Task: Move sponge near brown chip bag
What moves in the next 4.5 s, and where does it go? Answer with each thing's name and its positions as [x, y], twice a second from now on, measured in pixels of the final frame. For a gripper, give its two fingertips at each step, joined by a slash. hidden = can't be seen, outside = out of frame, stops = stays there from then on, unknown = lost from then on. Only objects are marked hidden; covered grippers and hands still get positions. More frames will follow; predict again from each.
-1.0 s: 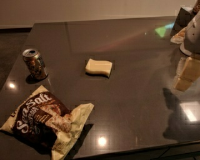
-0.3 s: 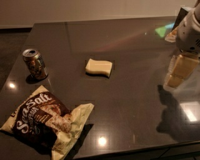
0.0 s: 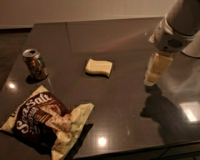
yellow sponge: [99, 68] [99, 68] [99, 68] [99, 68] [99, 68] [95, 69] [89, 75] [81, 82] [74, 88] [72, 89]
robot gripper: [148, 84]/[147, 72] [129, 82]/[129, 70] [113, 81]/[114, 68] [105, 80]/[107, 66] [100, 80]/[103, 65] [100, 77]/[101, 67] [95, 81]/[96, 72] [88, 87]/[88, 79] [82, 94]/[80, 85] [80, 96]/[78, 86]

